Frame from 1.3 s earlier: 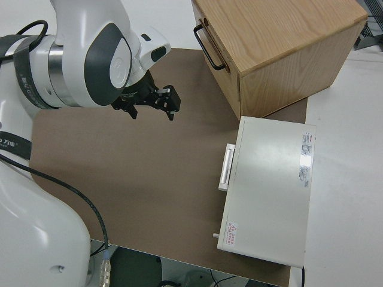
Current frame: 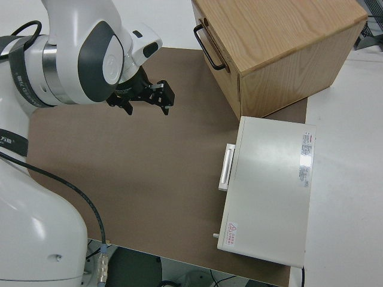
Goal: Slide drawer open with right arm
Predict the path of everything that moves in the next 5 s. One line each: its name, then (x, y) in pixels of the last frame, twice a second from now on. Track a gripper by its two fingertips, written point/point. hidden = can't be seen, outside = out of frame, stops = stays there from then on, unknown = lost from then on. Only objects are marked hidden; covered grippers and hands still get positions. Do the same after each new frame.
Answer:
wooden drawer with black handle: (255, 35) (255, 35) (255, 35) (255, 35) (255, 35) (255, 35) (255, 35) (255, 35) (255, 35) (252, 36) (240, 42)
black two-finger gripper: (166, 115)/(130, 115) (168, 108)/(135, 112) (170, 101)/(140, 110) (171, 91)/(150, 104) (173, 77)/(162, 96) (176, 64)/(174, 88) (186, 54)/(185, 77) (196, 44)/(195, 67) (204, 38)/(204, 58) (207, 40)/(206, 54) (194, 48)/(194, 59)

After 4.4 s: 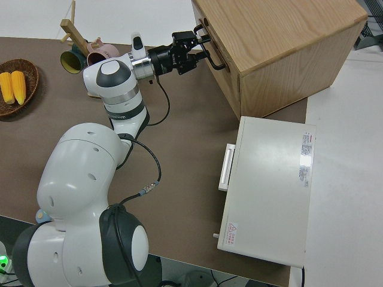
wooden drawer with black handle: (255, 35) (242, 41) (230, 47) (216, 53) (194, 64) (184, 69) (179, 71) (176, 73) stops
small green carton: hidden hidden hidden (204, 68) (184, 78) (173, 84) (168, 87) (165, 88) stops
black two-finger gripper: (210, 38)/(209, 53) (197, 46)/(196, 58) (183, 55)/(184, 63) (169, 63)/(170, 69) (148, 74)/(149, 80) (137, 81)/(138, 86) (131, 84)/(132, 91) (127, 85)/(129, 95) (118, 86)/(121, 101) (108, 88)/(113, 106) (112, 91)/(110, 106)

